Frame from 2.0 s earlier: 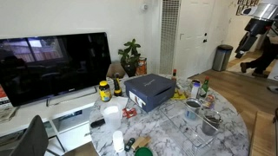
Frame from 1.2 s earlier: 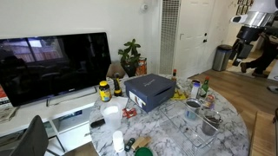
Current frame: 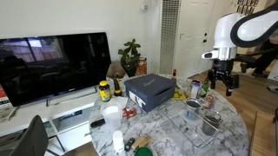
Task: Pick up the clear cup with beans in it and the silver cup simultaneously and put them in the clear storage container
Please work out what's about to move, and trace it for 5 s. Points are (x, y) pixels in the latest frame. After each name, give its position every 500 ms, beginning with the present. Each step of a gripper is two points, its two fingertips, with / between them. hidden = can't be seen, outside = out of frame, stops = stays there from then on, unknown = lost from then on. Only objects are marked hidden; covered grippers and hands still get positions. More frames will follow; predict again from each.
clear cup with beans: (211, 123) (211, 123) (211, 123) (211, 123) (211, 123) (211, 123) (211, 123) (211, 123) (209, 122) (206, 119) (203, 116)
gripper: (213, 89)/(228, 96) (210, 96)/(226, 101) (203, 103)/(218, 110) (197, 105)/(212, 113) (195, 104)/(210, 112) (194, 105)/(208, 113) (195, 106)/(208, 115) (195, 109)/(207, 116) (196, 111)/(203, 115) (197, 111)/(199, 113) (196, 110)/(197, 111)

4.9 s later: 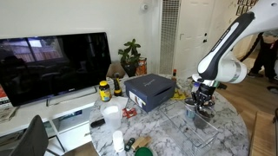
clear cup with beans: (203, 117) (203, 115) (205, 110) (208, 107) (211, 104) (213, 101) (203, 109) (197, 116) (195, 125) (195, 131) (195, 133)
silver cup: (191, 108) (191, 107) (193, 103) (194, 99) (195, 96) (195, 94) (187, 99) (184, 106) (182, 113) (181, 118) (180, 120)
gripper: (196, 110)/(197, 111) (197, 109)/(198, 110) (198, 105)/(199, 106) (201, 102)/(202, 102) (204, 91)/(205, 92) (203, 94)/(204, 94) (195, 100)/(196, 101) (190, 107)/(191, 108) (188, 115)/(189, 116) (187, 122)/(189, 123) (185, 122)/(190, 127)

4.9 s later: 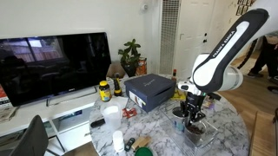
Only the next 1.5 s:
gripper: (185, 122)/(189, 126) (181, 118)/(193, 127) (179, 110)/(192, 121) (185, 102)/(197, 112)

